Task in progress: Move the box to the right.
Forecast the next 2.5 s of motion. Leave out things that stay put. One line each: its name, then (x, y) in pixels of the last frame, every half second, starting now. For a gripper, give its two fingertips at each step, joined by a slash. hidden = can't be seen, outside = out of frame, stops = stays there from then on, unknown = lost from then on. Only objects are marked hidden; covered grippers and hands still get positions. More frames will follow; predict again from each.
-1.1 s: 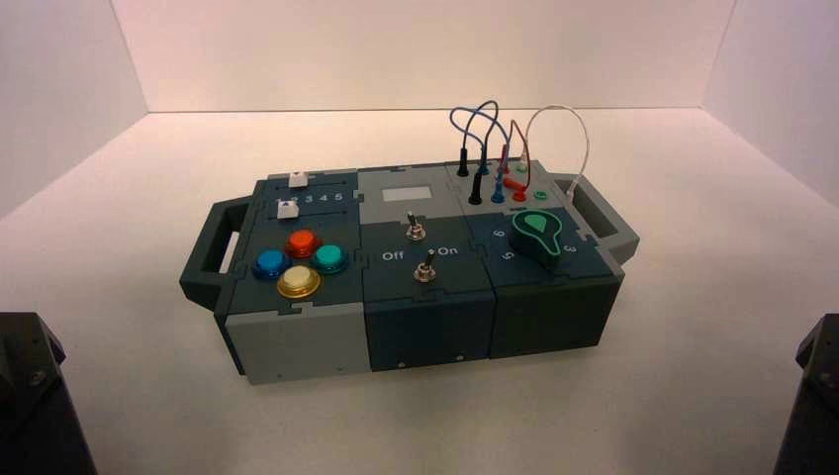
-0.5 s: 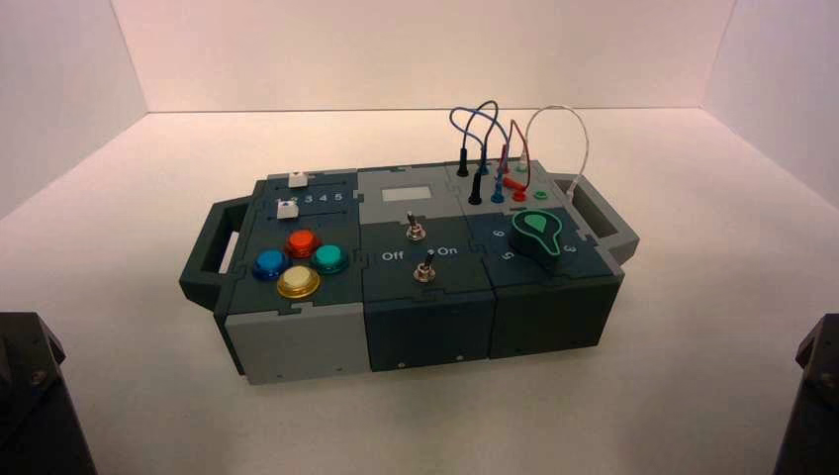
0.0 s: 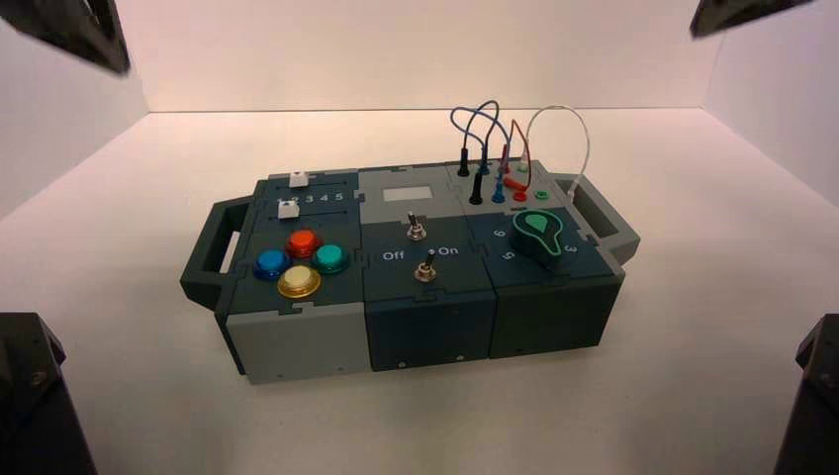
grey control box with buttons and wires: (413, 266) (413, 266) (414, 266) (421, 266) (469, 264) (534, 265)
left gripper: (121, 75)/(128, 70) (155, 167)/(164, 163) (174, 207)/(183, 205) (195, 238)/(204, 237) (241, 235)/(249, 234) (299, 236)/(307, 235)
right gripper: (691, 30)/(696, 38) (686, 45)/(691, 51) (700, 30)/(706, 37) (715, 14)/(720, 22) (716, 11)/(721, 18) (720, 5)/(724, 12)

